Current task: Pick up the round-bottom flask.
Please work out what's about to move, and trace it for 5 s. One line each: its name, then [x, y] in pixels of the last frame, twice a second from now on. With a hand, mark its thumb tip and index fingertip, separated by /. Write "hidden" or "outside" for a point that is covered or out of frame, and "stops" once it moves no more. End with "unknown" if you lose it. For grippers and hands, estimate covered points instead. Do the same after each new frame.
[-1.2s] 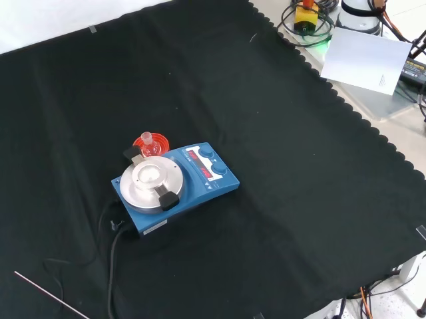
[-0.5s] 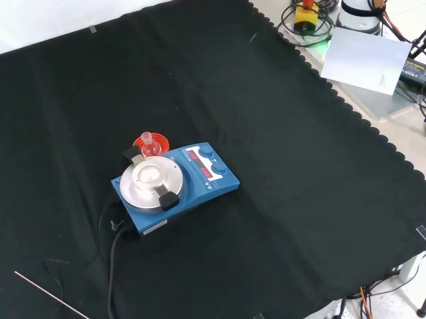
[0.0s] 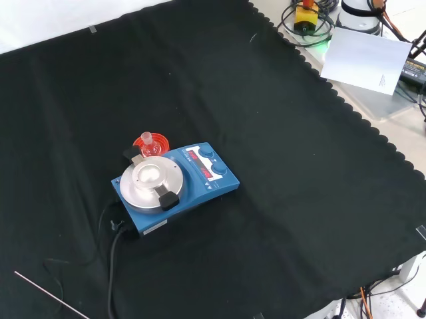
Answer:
white five-fingered robot hand: outside outside outside [159, 13]/[120, 3] [152, 29]/[115, 20] [144, 55]/[108, 48] [136, 82]/[100, 78] [145, 97]/[109, 94] [155, 111]/[118, 110] [158, 120]/[123, 121] [160, 127]/[126, 129]

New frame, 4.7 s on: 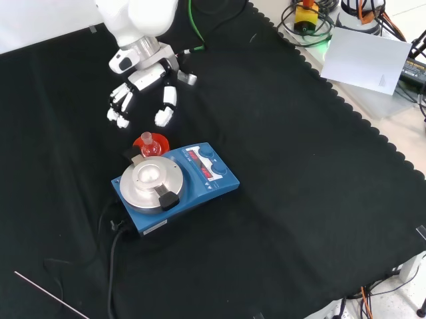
round-bottom glass flask: [150, 146] [150, 146] [150, 146] [150, 146] [150, 146] [150, 146] [150, 146] [150, 146] [152, 146] [148, 140] [145, 128]
white five-fingered robot hand: [160, 123]/[124, 125] [161, 130]/[127, 132] [162, 134]/[129, 137] [162, 134]/[129, 138] [161, 136]/[131, 140] [161, 137]/[132, 142] [160, 139]/[134, 144] [158, 139]/[137, 142] [161, 142]/[144, 143] [157, 136]/[140, 136] [155, 125]/[137, 124]

